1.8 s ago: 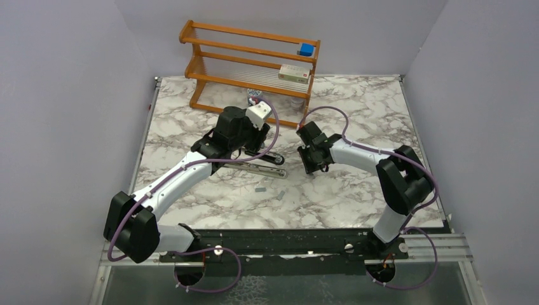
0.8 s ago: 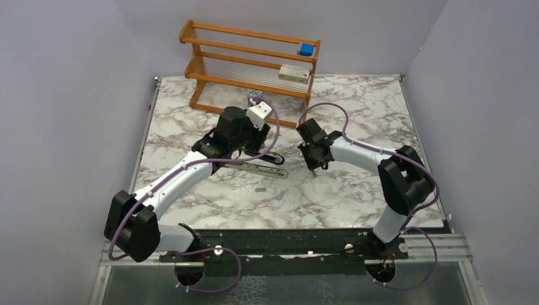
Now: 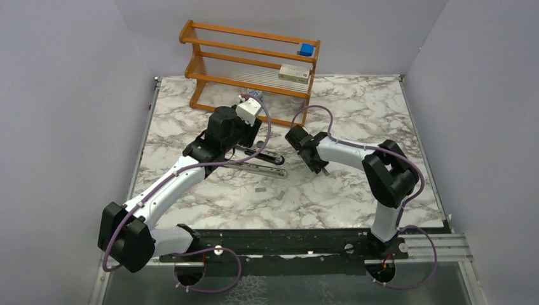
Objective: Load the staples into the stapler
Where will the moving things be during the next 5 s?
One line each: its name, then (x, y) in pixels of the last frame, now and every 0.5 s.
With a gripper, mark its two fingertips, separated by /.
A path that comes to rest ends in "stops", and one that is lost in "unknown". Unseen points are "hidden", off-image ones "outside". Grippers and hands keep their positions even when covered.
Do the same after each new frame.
grey staple strip: (325, 172) hidden hidden hidden hidden hidden (275, 182) stops
robot's left gripper: (246, 123)/(258, 130) (246, 123)/(257, 130) (245, 123)/(257, 130) (245, 123)/(257, 130) (245, 123)/(257, 130) (245, 123)/(256, 130) (245, 123)/(257, 130) (243, 122)/(255, 129) (235, 121)/(248, 126) (234, 117)/(248, 122) (238, 108)/(252, 112)
robot's right gripper: (322, 167)/(324, 165) (307, 172)/(311, 169) (316, 170)/(328, 168) (318, 170)/(330, 172) (318, 169)/(326, 171) (317, 164)/(325, 165) (313, 164)/(323, 165) (298, 161)/(308, 160) (284, 158)/(294, 156) (274, 137)/(283, 134) (272, 142)/(280, 137)

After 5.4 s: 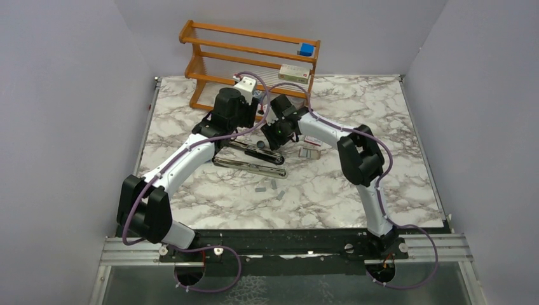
robot's left gripper: (239, 109)/(253, 113) (240, 110)/(254, 114) (241, 110)/(255, 114) (242, 110)/(256, 114) (244, 111)/(258, 115) (244, 111)/(258, 115) (245, 111)/(258, 116) (245, 111)/(258, 116) (244, 110)/(258, 115) (233, 110)/(248, 114) (228, 122)/(243, 126)
robot's right gripper: (271, 149)/(279, 144) (277, 147)/(281, 144) (282, 145)/(284, 143) (279, 148)/(287, 144) (274, 151)/(282, 147) (280, 152)/(288, 148) (284, 153)/(290, 149) (286, 153)/(292, 149) (281, 145)/(289, 140) (290, 131)/(297, 125) (290, 136)/(294, 128)

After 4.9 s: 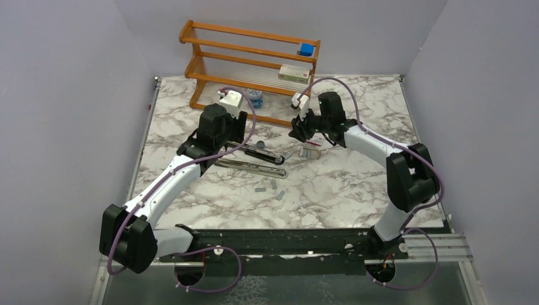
grey staple strip: (274, 184) (274, 184) (274, 184) (274, 184) (274, 184) hidden hidden hidden hidden (289, 102) (286, 120)
robot's left gripper: (229, 121)/(244, 125) (227, 126)/(243, 130) (224, 123)/(240, 127) (223, 124)/(238, 128) (222, 124)/(238, 127) (221, 127)/(237, 130) (221, 128)/(237, 131) (221, 127)/(237, 130) (220, 117)/(238, 119) (232, 76)/(253, 98) (267, 100)/(271, 124)
robot's right gripper: (289, 134)/(294, 126) (292, 146)/(294, 139) (289, 146)/(288, 140) (288, 156)/(289, 150) (268, 172)/(276, 167) (270, 183)/(282, 179) (271, 185)/(280, 181) (273, 186)/(276, 185) (273, 171)/(275, 170) (289, 106)/(291, 104) (289, 124)/(289, 121)

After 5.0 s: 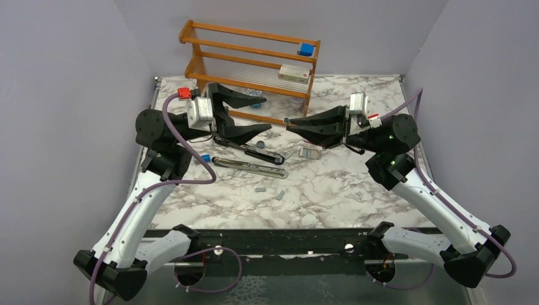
grey staple strip: (286, 120) (286, 121) (285, 126) (285, 126) (293, 116) hidden hidden hidden hidden hidden (304, 190)
robot's left gripper: (266, 100)/(271, 123) (287, 118)/(287, 138) (291, 123)/(290, 134) (291, 125)/(291, 130) (296, 114)/(296, 118) (315, 158)/(315, 162) (310, 188)/(310, 191) (307, 190)/(306, 193) (307, 191)/(306, 195) (310, 190)/(308, 196) (307, 152)/(308, 160)
robot's right gripper: (289, 124)/(289, 121) (288, 126)/(288, 122) (287, 128)/(288, 125) (287, 134)/(288, 120) (342, 94)/(360, 82) (348, 100)/(363, 103) (360, 113)/(372, 118) (359, 114)/(372, 119) (357, 116)/(369, 120) stops

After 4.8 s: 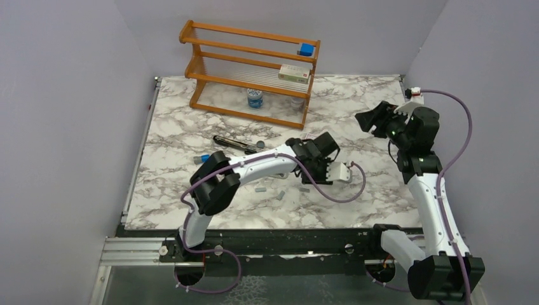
robot's left gripper: (315, 176)/(314, 184) (266, 126)/(277, 140) (242, 121)/(258, 130) (222, 115)/(241, 120) (220, 115)/(239, 120) (219, 115)/(239, 120) (218, 116)/(238, 121) (200, 114)/(223, 115) (167, 119)/(193, 111) stops
robot's right gripper: (358, 114)/(371, 117) (334, 132)/(345, 127) (303, 175)/(306, 164) (304, 192)/(306, 181) (306, 197)/(307, 186) (305, 193)/(306, 185) (303, 190)/(303, 187) (277, 183)/(277, 180) (240, 186)/(240, 183) (235, 188)/(236, 181) (239, 191)/(240, 181)

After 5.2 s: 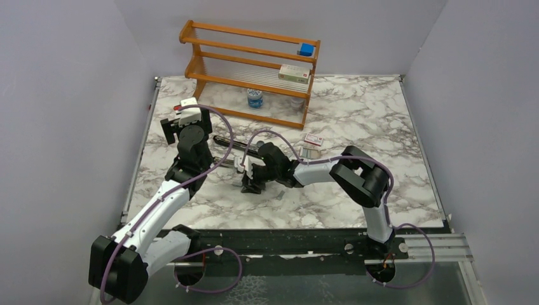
robot's left gripper: (169, 121)/(194, 114) (170, 122)/(195, 114) (171, 121)/(196, 114) (172, 121)/(197, 114) (174, 121)/(198, 114) (175, 121)/(199, 114) (178, 122)/(202, 117) (186, 122)/(211, 120) (195, 122)/(221, 121) (202, 127)/(227, 125) (204, 124)/(229, 122)
robot's right gripper: (242, 191)/(242, 182) (241, 191)/(241, 182) (241, 188)/(241, 182) (241, 186)/(241, 181) (240, 186)/(240, 183) (240, 185)/(240, 183) (251, 171)/(252, 169) (267, 153)/(268, 151) stops

